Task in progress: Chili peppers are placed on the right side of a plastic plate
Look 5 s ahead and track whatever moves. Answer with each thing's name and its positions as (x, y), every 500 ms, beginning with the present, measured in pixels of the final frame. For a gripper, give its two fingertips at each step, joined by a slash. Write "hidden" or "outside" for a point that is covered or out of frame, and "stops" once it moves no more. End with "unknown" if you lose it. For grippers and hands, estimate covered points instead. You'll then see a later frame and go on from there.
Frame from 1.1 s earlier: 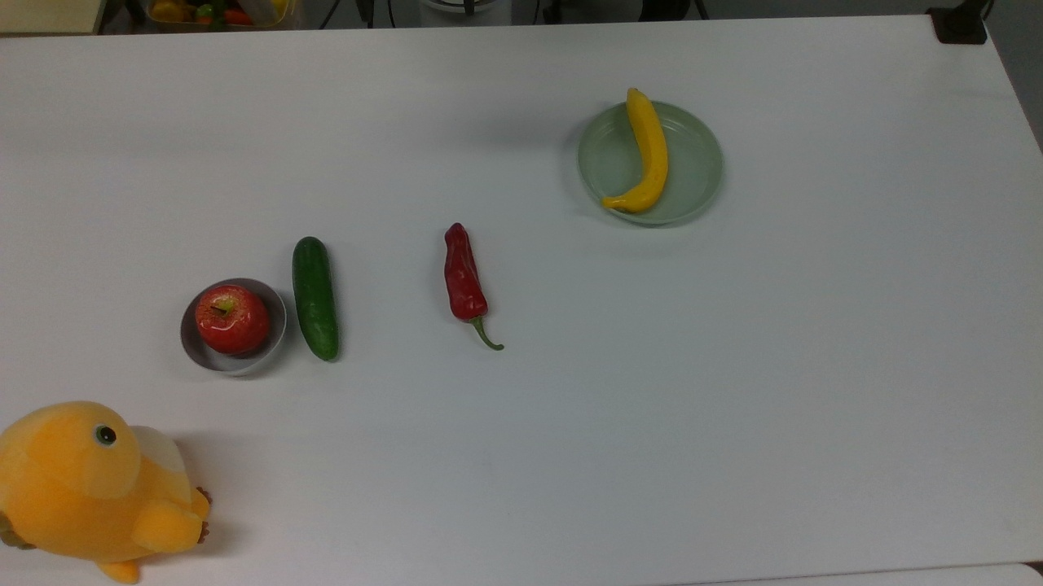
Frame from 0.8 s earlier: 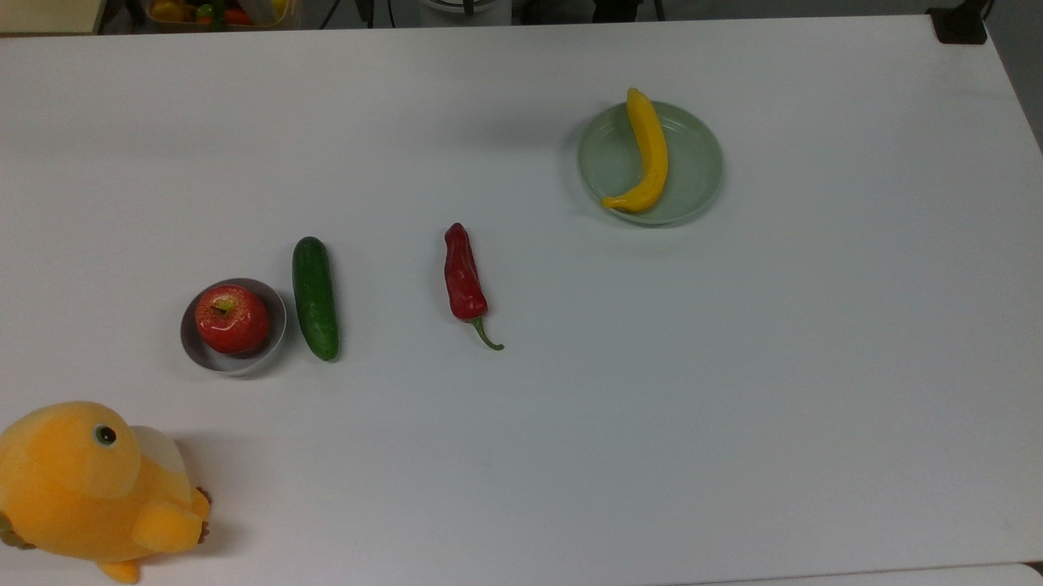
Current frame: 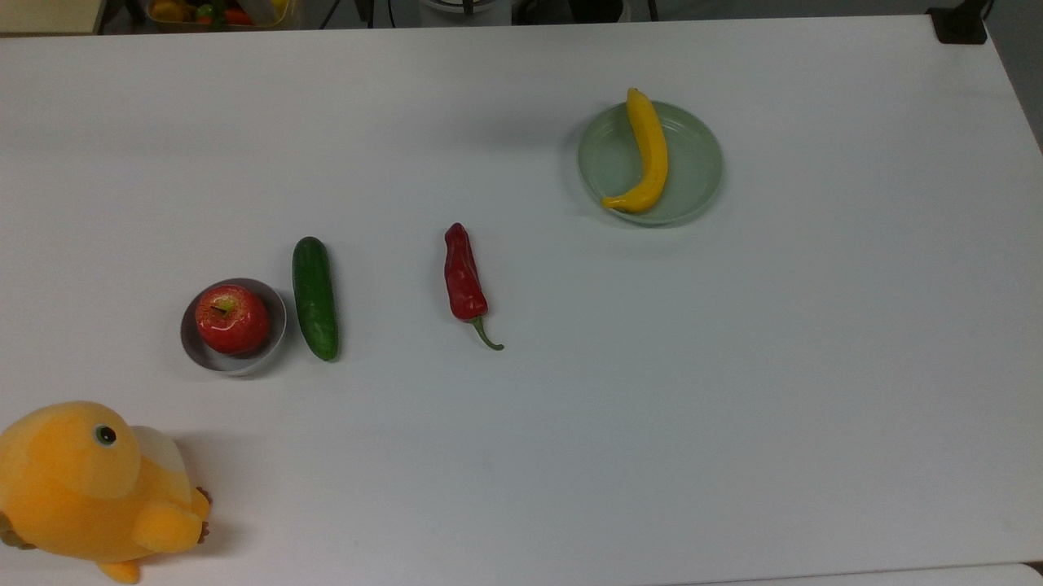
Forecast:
red chili pepper: (466, 282) (466, 282) (466, 282) (466, 282) (466, 282) (466, 282) (466, 282) (460, 283) (450, 260) (447, 188) (475, 100)
gripper: (370, 16)/(462, 11) (347, 22)/(439, 5) (338, 75)/(429, 56) (353, 168)/(437, 150) (386, 215)/(463, 197) (403, 260)/(475, 244) (420, 285)/(487, 272) (438, 286)/(466, 281) (436, 284)/(465, 279) (425, 178)/(456, 173) (452, 76)/(481, 69)

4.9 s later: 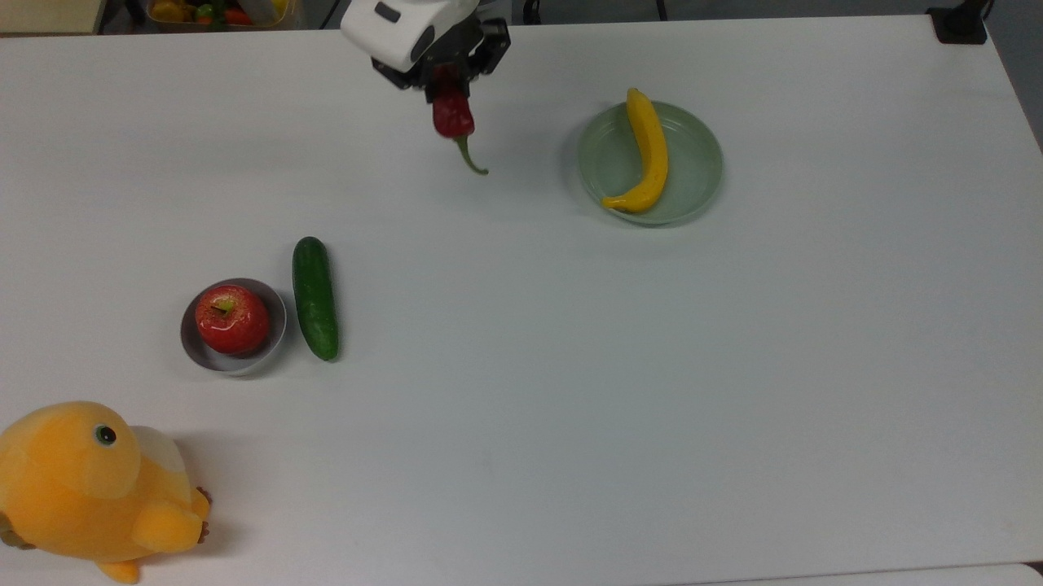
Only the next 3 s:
red chili pepper: (451, 101) (530, 99) (555, 143) stops
gripper: (433, 94)/(463, 88) (510, 93)/(536, 87) (543, 144)/(568, 142) (536, 147)/(572, 145) (520, 139)/(588, 142) (487, 47)/(571, 58) (414, 2)/(503, 12)

